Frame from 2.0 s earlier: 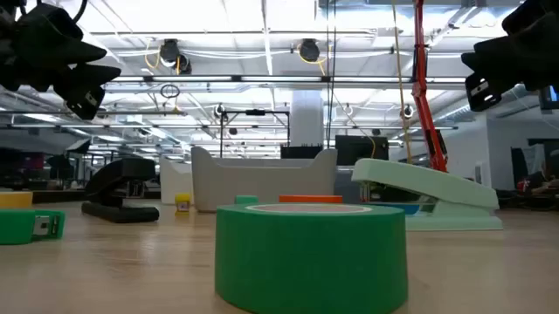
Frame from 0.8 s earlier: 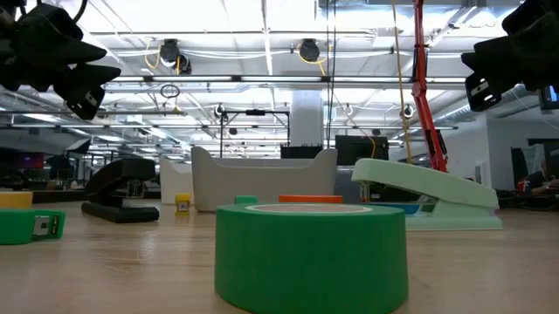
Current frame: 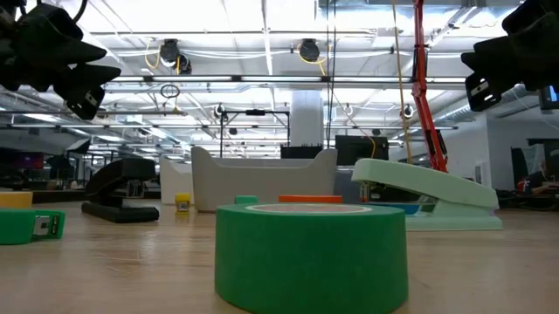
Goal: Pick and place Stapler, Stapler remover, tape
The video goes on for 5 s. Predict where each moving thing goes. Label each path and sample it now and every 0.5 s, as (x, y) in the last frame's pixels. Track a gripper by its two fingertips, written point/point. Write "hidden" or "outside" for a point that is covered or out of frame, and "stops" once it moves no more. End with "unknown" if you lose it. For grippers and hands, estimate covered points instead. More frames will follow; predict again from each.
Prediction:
robot's left gripper: (117, 70)/(104, 53) (118, 71)/(104, 54) (126, 67)/(116, 49) (133, 29)/(123, 7) outside (208, 45)/(219, 27) (109, 84)/(136, 83) (91, 94)/(119, 95) (96, 97)/(124, 97) (72, 102)/(103, 105) (67, 105)/(97, 109)

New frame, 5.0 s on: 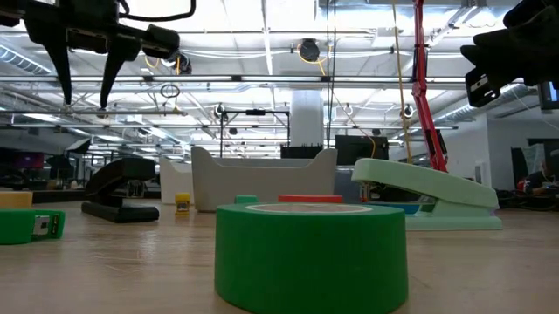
black stapler: (121, 191) (121, 191) (121, 191) (121, 191) (121, 191) (121, 191) (120, 191) (119, 190) (117, 178) (131, 117) (173, 44)
robot's left gripper: (67, 105)/(97, 109) (78, 108)/(107, 110) (83, 113)/(122, 113) (76, 137)/(139, 141) (88, 155)/(149, 156) (77, 185)/(140, 188) (77, 192)/(141, 195) (87, 193)/(128, 195) (83, 191)/(115, 193) (97, 118)/(127, 120) (160, 47)/(183, 43)
robot's right gripper: (474, 68)/(464, 76) (474, 68)/(464, 75) (474, 68)/(464, 75) (474, 67)/(464, 75) (475, 67)/(465, 74) (475, 67)/(465, 74) (475, 67)/(465, 74) (475, 67)/(465, 74) (475, 67)/(465, 74) (474, 66)/(464, 74) (476, 12)/(466, 22)

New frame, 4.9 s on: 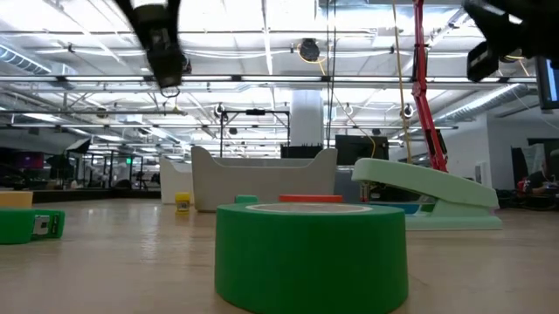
black stapler: (159, 45) (229, 37) (243, 43) (258, 49) (264, 54) (263, 52) (264, 48) (267, 45) (272, 44) (273, 49) (273, 49)
robot's left gripper: (148, 52)/(172, 49) (222, 47)/(240, 37) (248, 54)/(261, 44) (238, 61)/(244, 54) (237, 64)/(241, 62) (237, 62)/(239, 62) (238, 55)/(239, 57) (242, 53)/(243, 55) (245, 52)/(246, 54) stops
robot's right gripper: (476, 17)/(465, 27) (456, 21)/(446, 27) (379, 4)/(377, 4) (339, 13)/(337, 10) (307, 20)/(305, 8) (293, 32)/(290, 19) (288, 27)/(287, 22) (288, 30)/(288, 30) (285, 21)/(285, 22) (287, 28)/(287, 29) (293, 42)/(292, 40)

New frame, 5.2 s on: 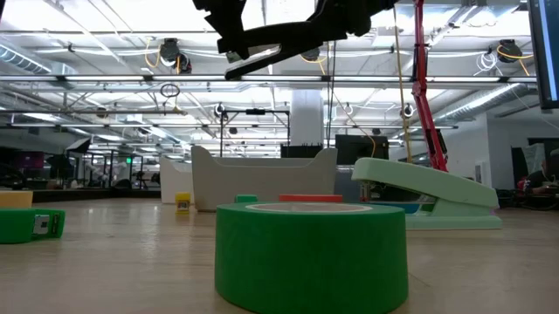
black stapler: (273, 48) (273, 48) (273, 48) (274, 51) (290, 85) (306, 119) (316, 145) (318, 160) (320, 164) stops
robot's left gripper: (246, 56)/(247, 58) (247, 55)/(249, 57) (249, 55)/(249, 57) (251, 52)/(252, 58) (236, 45)/(240, 56) (208, 62)/(220, 62) (179, 96)/(202, 94) (159, 61)/(185, 41) (159, 61)/(184, 41) (156, 62)/(179, 41) (167, 55)/(189, 29)
robot's right gripper: (291, 41)/(291, 38) (289, 37)/(289, 35) (290, 38)/(290, 36) (292, 42)/(292, 40) (316, 84)/(316, 80) (330, 117)/(331, 115) (330, 132)/(331, 130) (323, 151)/(324, 147) (325, 155)/(325, 151) (328, 158)/(327, 153) (329, 158)/(328, 153)

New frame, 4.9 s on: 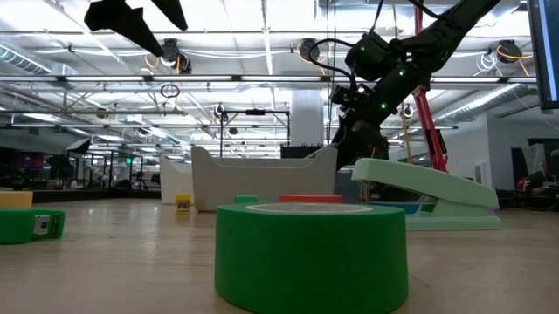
mint green stapler: (426, 195) (426, 195) (426, 195) (426, 195) (426, 195) (426, 195) (426, 195) (426, 195) (421, 195) (418, 192) (429, 154)
robot's left gripper: (165, 56)/(187, 31) (167, 55)/(189, 28) (168, 54)/(190, 28) (168, 54)/(190, 27) (168, 54)/(190, 27) (169, 54)/(189, 28) (155, 68)/(175, 50) (145, 78)/(163, 61) (152, 86)/(169, 73) (171, 87)/(186, 74) (150, 91)/(157, 70)
robot's right gripper: (329, 158)/(328, 153) (330, 159)/(329, 154) (330, 160)/(329, 151) (324, 125)/(324, 117) (386, 77)/(374, 81) (460, 80)/(427, 93) (467, 126)/(424, 142) (461, 185)/(422, 190) (469, 231)/(432, 229) (454, 231)/(435, 229) (495, 175)/(473, 182)

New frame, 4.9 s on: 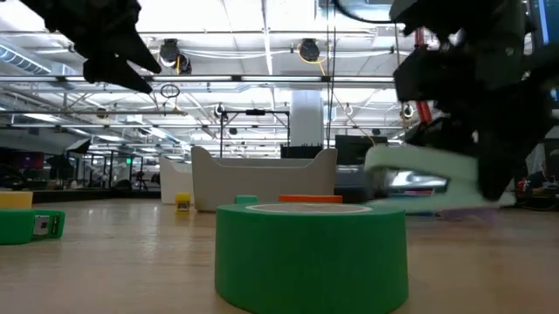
mint green stapler: (436, 180) (402, 51) (349, 89) (318, 132) (316, 157) hidden hidden hidden hidden hidden hidden
robot's left gripper: (154, 91)/(162, 71) (137, 112)/(143, 96) (138, 112)/(145, 93) (139, 110)/(148, 90) (142, 107)/(151, 85) (142, 107)/(151, 84) (143, 106)/(152, 82) (144, 104)/(153, 80) stops
robot's right gripper: (483, 200)/(462, 204) (435, 68)/(424, 83) (357, 98)/(356, 98) (331, 148)/(329, 145) (337, 166)/(335, 164) (337, 172)/(335, 169) (337, 180)/(335, 178) (340, 189)/(338, 186) (341, 189)/(338, 184) (326, 127)/(325, 123) (329, 61)/(331, 73)

